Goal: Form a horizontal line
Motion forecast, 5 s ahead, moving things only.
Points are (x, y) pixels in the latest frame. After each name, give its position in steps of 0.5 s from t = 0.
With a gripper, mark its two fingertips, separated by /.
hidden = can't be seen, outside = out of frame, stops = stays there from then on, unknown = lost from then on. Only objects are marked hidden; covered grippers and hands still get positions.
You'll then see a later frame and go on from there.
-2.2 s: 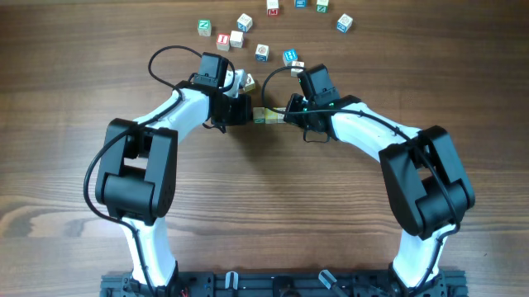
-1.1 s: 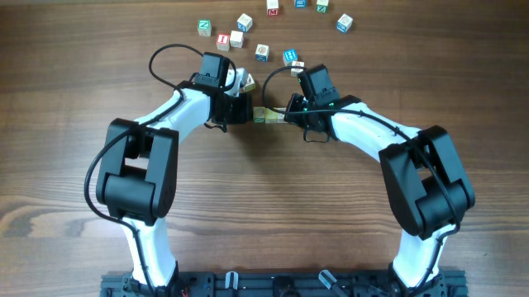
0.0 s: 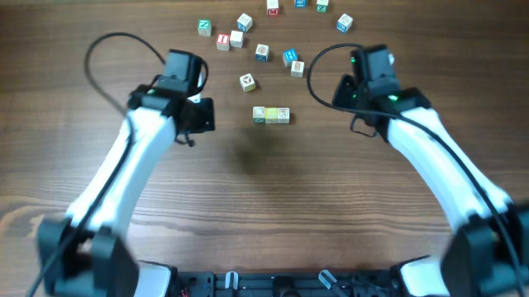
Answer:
robot's left gripper: (198, 121)/(198, 121) (152, 136)/(155, 136) (106, 180)/(161, 171) (106, 198)/(161, 188) stops
robot's right gripper: (351, 92)/(351, 92) (406, 86)/(407, 86) (424, 125)/(476, 137) (419, 139)/(471, 152) (417, 145)/(469, 157) (462, 161)/(512, 181) (449, 138)/(484, 150) (422, 142)/(450, 160) (418, 143)/(448, 159) stops

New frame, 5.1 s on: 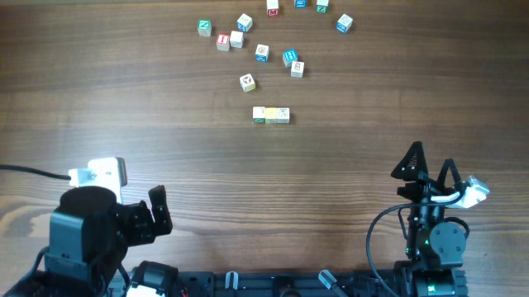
robot's left gripper: (108, 197)/(163, 190) (142, 160)/(192, 161) (163, 177)/(207, 184) (198, 164)/(234, 183) (211, 167)/(243, 193) (201, 166)/(235, 186) (181, 157)/(221, 173) (171, 146)/(216, 165) (175, 155)/(216, 167) stops

